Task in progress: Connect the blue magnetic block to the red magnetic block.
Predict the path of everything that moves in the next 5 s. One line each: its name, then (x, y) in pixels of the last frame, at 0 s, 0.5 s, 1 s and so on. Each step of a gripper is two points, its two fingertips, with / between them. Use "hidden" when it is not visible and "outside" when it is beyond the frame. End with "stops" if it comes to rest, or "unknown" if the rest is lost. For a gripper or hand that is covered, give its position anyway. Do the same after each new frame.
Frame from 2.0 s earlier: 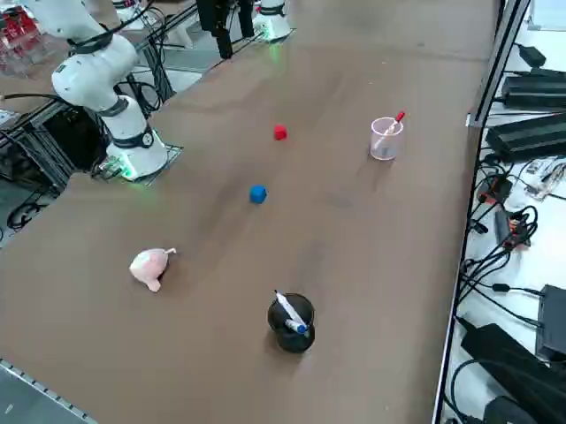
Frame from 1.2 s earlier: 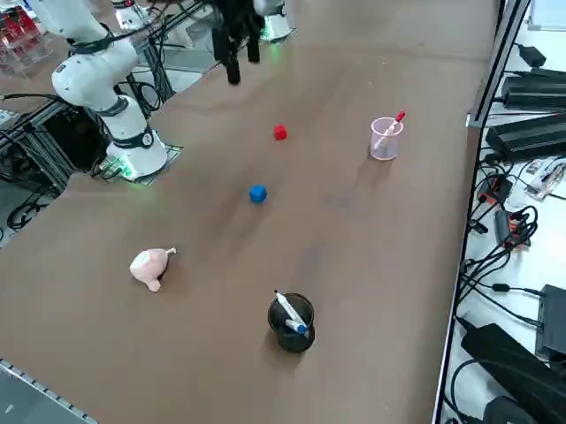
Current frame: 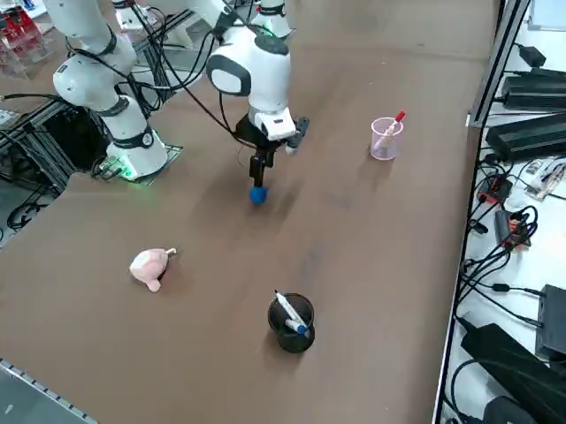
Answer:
blue magnetic block: (258, 194) (258, 194) (258, 194) (261, 194) (275, 190) (279, 190) stops
gripper: (258, 186)/(269, 166) (255, 195)/(266, 176) (253, 201)/(264, 185) (258, 200)/(264, 191) (272, 195)/(278, 186) (278, 198)/(283, 188) (277, 199)/(285, 184) (285, 165)/(293, 147) (297, 125)/(295, 110) (302, 114)/(294, 102) (295, 126)/(287, 114)

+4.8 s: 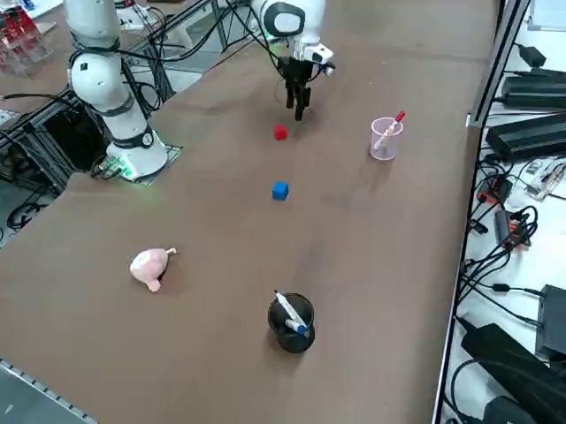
red magnetic block: (280, 132) (280, 132) (280, 132) (280, 132) (280, 132) (284, 124) (292, 126) (304, 138) (302, 150) (296, 162) (290, 174)
gripper: (298, 120)/(290, 108) (293, 129)/(284, 117) (287, 135)/(279, 123) (283, 141)/(276, 129) (281, 140)/(276, 133) (281, 135)/(279, 129) (287, 119)/(295, 114) (297, 133)/(310, 133) (296, 150)/(311, 153) (295, 161)/(308, 165) (285, 170)/(299, 175)

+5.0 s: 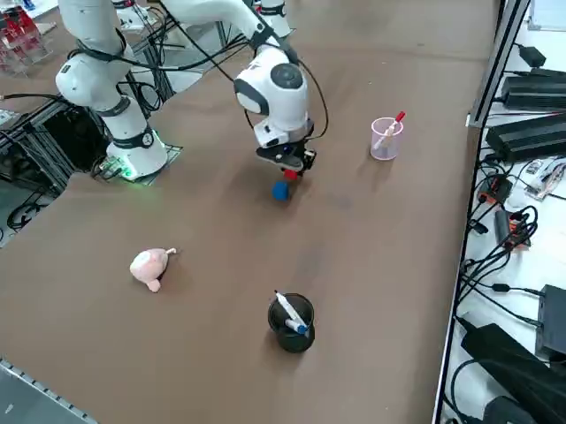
gripper: (285, 170)/(299, 175) (280, 175)/(294, 179) (281, 177)/(294, 182) (279, 180)/(293, 184) (279, 180)/(292, 185) (281, 171)/(306, 178) (290, 147)/(321, 149) (289, 121)/(325, 116) (283, 104)/(316, 89) (274, 83)/(301, 61) (263, 50)/(285, 30)

